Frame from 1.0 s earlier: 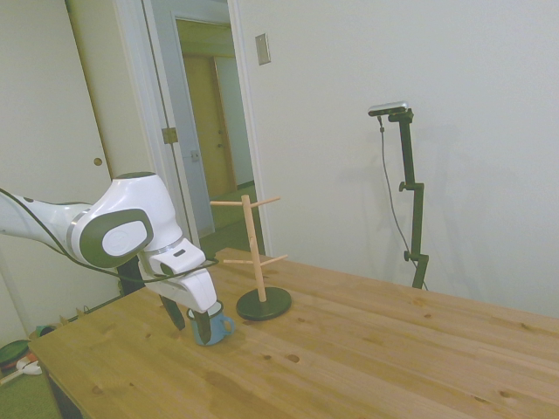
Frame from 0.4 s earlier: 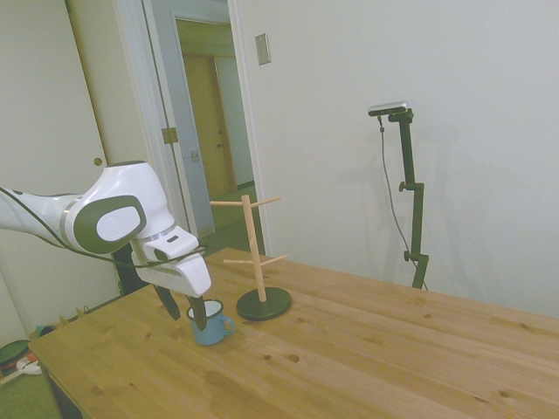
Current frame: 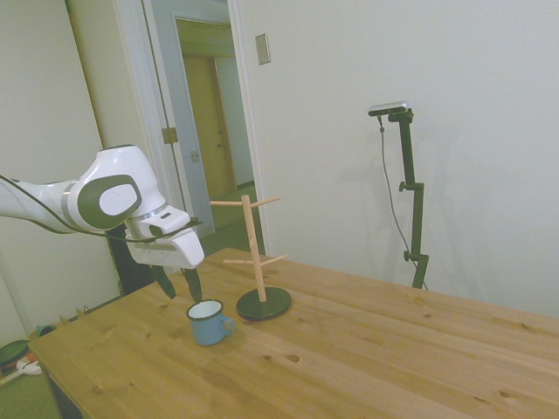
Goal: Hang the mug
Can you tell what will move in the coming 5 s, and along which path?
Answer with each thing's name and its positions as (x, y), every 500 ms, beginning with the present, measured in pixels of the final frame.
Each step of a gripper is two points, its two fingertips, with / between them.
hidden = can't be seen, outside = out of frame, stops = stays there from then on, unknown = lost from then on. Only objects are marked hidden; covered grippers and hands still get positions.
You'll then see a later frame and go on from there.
blue mug: (210, 323) (210, 323) (210, 323) (210, 323) (210, 323) (210, 323) (209, 322) (210, 319) (211, 308) (220, 278) (230, 252)
gripper: (197, 300)/(174, 295) (201, 298)/(178, 294) (201, 304)/(179, 301) (202, 306)/(181, 303) (204, 313)/(183, 310) (202, 317)/(185, 314) (201, 316)/(193, 315) (199, 317)/(198, 317) (193, 304)/(193, 304) (199, 279)/(199, 279) (215, 253)/(215, 253)

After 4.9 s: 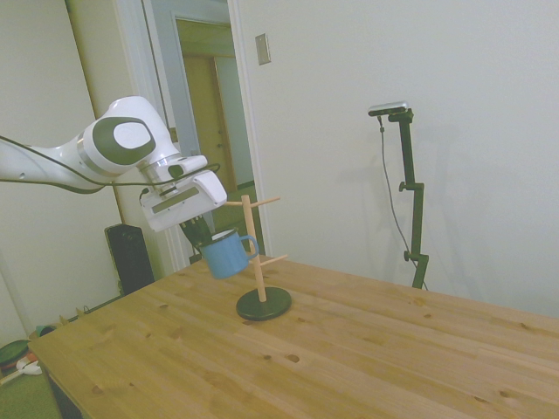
blue mug: (227, 254) (242, 244) (245, 244) (238, 243) (235, 244) (233, 246) (233, 246) (235, 245) (240, 250) (246, 257) (253, 264)
gripper: (211, 257)/(211, 257) (226, 247)/(226, 247) (228, 247)/(228, 247) (223, 245)/(223, 245) (220, 247)/(220, 247) (219, 249)/(219, 249) (219, 246)/(219, 246) (221, 246)/(221, 246) (222, 250)/(222, 250) (226, 254)/(226, 254) (228, 257)/(221, 259)

